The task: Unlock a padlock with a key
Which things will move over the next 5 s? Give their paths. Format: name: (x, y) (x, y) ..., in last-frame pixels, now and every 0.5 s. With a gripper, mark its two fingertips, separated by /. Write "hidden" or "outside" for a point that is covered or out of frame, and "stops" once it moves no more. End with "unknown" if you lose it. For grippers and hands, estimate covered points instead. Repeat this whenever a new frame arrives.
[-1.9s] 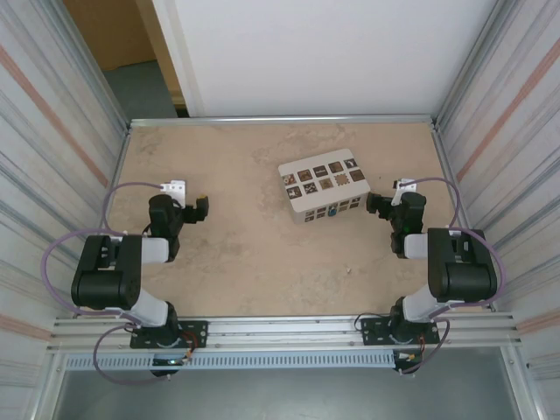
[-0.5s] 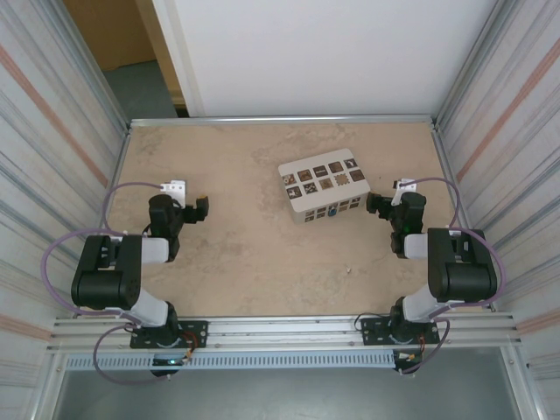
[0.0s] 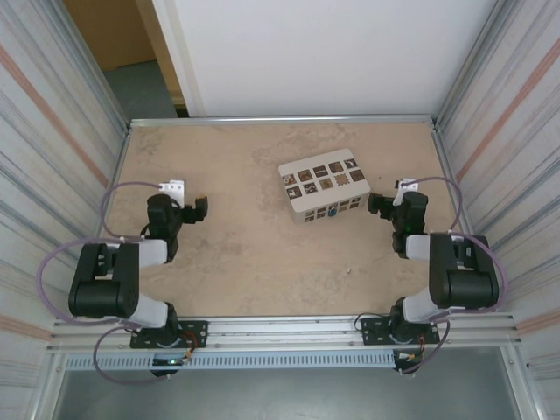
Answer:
white tin box with picture squares: (324, 185) (324, 185) (324, 185) (324, 185) (322, 185) (310, 188) (293, 192) stops
small blue padlock: (332, 211) (332, 211) (332, 211) (332, 211) (331, 211) (308, 216) (283, 219) stops
robot's left gripper: (172, 193)/(201, 194) (169, 170)/(200, 167) (234, 197)/(259, 193) (277, 195)/(300, 189) (290, 195)/(312, 188) (274, 188)/(296, 179) (257, 181)/(279, 171) (254, 180)/(275, 169) (235, 168)/(257, 157) (229, 205)/(252, 199) (225, 237)/(247, 230)
robot's right gripper: (380, 193)/(409, 198) (387, 171)/(417, 178) (368, 181)/(391, 192) (358, 175)/(380, 186) (346, 179)/(367, 188) (330, 194)/(352, 201) (304, 211)/(327, 215) (301, 210)/(326, 214) (318, 207)/(345, 210) (342, 238)/(367, 245) (348, 260)/(364, 264)

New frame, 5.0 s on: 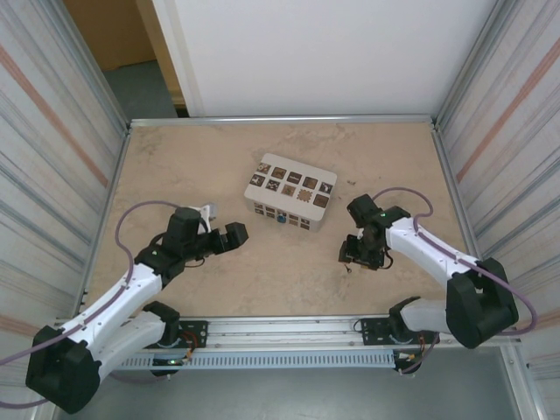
small silver key: (348, 269) (348, 269) hidden hidden hidden (319, 228) (302, 224) (297, 223) (292, 221) (286, 219) (278, 217)
robot's left gripper: (225, 237)/(247, 230) (225, 239)/(247, 232) (225, 240)/(247, 232) (224, 239)/(246, 231) (223, 231)/(244, 224) (237, 223)/(251, 218) (275, 217)/(285, 216) (287, 219)/(295, 218) (293, 216)/(296, 215) (290, 215)/(290, 215) (269, 206)/(269, 206)
robot's right gripper: (348, 261)/(364, 265) (350, 269)/(360, 271) (350, 270)/(354, 271) (352, 271)/(352, 271) (343, 254)/(343, 254) (323, 228)/(323, 228) (307, 220)/(307, 220) (302, 224)/(302, 224) (302, 224)/(302, 224) (299, 225)/(304, 224) (290, 221)/(297, 219)

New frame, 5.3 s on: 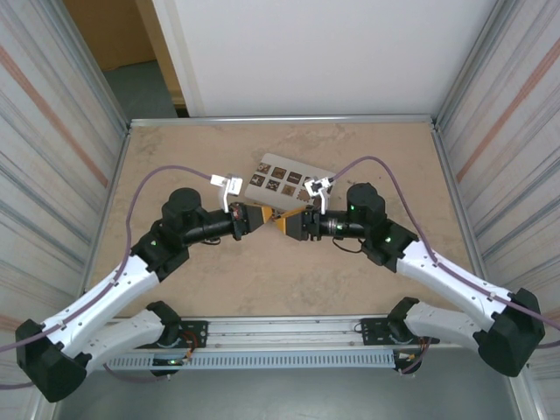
small silver key: (273, 216) (274, 217) (273, 218) (273, 218) (276, 217) (290, 211) (300, 201) stops
robot's left gripper: (271, 210)/(271, 210) (272, 212)/(272, 212) (272, 212)/(272, 212) (271, 211)/(271, 211) (268, 211)/(269, 212) (242, 213)/(258, 217) (233, 233)/(255, 236) (239, 232)/(260, 233) (257, 224)/(275, 225) (268, 218)/(283, 220) (274, 216)/(286, 217)
robot's right gripper: (278, 219)/(284, 215) (273, 220)/(277, 218) (274, 220)/(276, 218) (275, 219)/(276, 218) (275, 220)/(275, 220) (297, 212)/(297, 212) (305, 202)/(305, 202) stops

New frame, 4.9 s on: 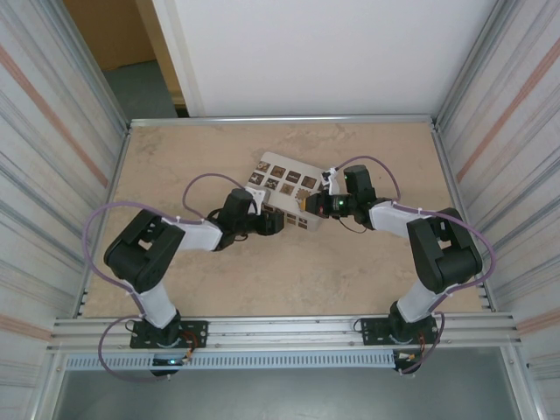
small silver key: (297, 201) (297, 201) (297, 201) (298, 205) (302, 214) (309, 230) (310, 239) (305, 236) (301, 232) (298, 227) (297, 226)
robot's left gripper: (273, 216)/(286, 218) (277, 215)/(287, 216) (281, 216)/(290, 217) (283, 216)/(288, 216) (283, 217)/(287, 217) (286, 219)/(291, 218) (290, 221)/(294, 219) stops
robot's right gripper: (303, 205)/(303, 205) (303, 205)/(303, 205) (301, 205)/(301, 205) (301, 205)/(301, 205) (308, 210)/(308, 210) (311, 236)/(311, 236) (313, 242)/(314, 242) (309, 239)/(309, 239) (306, 236)/(306, 235) (303, 228)/(303, 228) (302, 228)/(302, 228)

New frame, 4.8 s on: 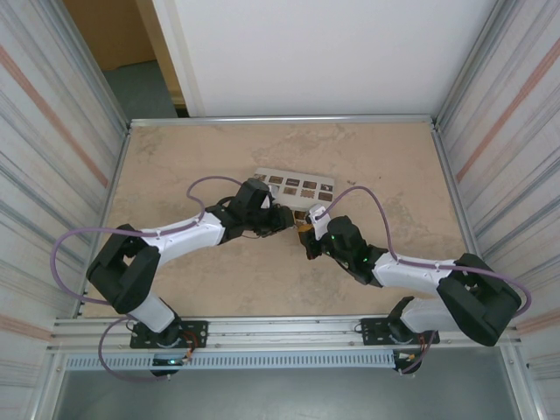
small silver key: (297, 226) (297, 227) (299, 228) (297, 226) (294, 224) (293, 220) (291, 216) (290, 214) (291, 212) (294, 221) (297, 227)
robot's right gripper: (302, 228)/(302, 228) (303, 229)/(303, 229) (305, 231)/(306, 231) (303, 230)/(303, 230) (301, 226)/(301, 226) (300, 220)/(300, 220) (296, 217)/(296, 217) (294, 216)/(295, 216) (294, 213)/(294, 213) (298, 223)/(298, 223) (301, 229)/(301, 229)

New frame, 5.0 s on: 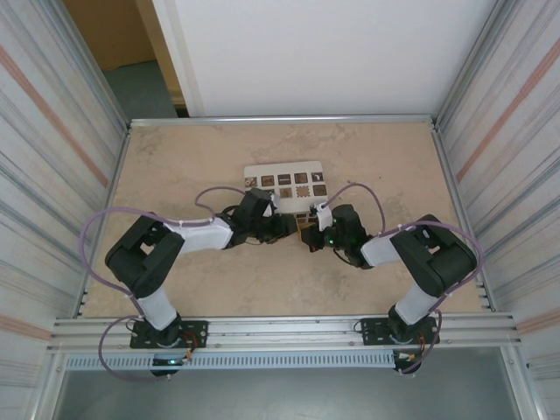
small blue padlock: hidden (291, 224) (290, 226) (288, 227) (284, 228) (281, 228) (280, 227) (281, 228) stops
small silver key: (297, 227) (297, 228) (295, 231) (292, 232) (289, 233) (285, 234) stops
robot's left gripper: (292, 231)/(300, 227) (273, 230)/(283, 224) (262, 237)/(271, 230) (265, 238)/(272, 228) (272, 241)/(277, 233) (278, 239)/(281, 232) (282, 231)/(284, 225) (283, 228)/(283, 226) (280, 228)/(281, 227) (279, 229)/(280, 227) (281, 233)/(282, 231)
robot's right gripper: (301, 229)/(302, 229) (301, 230)/(301, 230) (298, 232)/(298, 232) (290, 234)/(290, 234) (286, 236)/(286, 236) (286, 235)/(286, 236) (286, 235)/(286, 235) (285, 233)/(286, 233) (295, 231)/(305, 235) (296, 235)/(311, 221) (296, 249)/(307, 227)

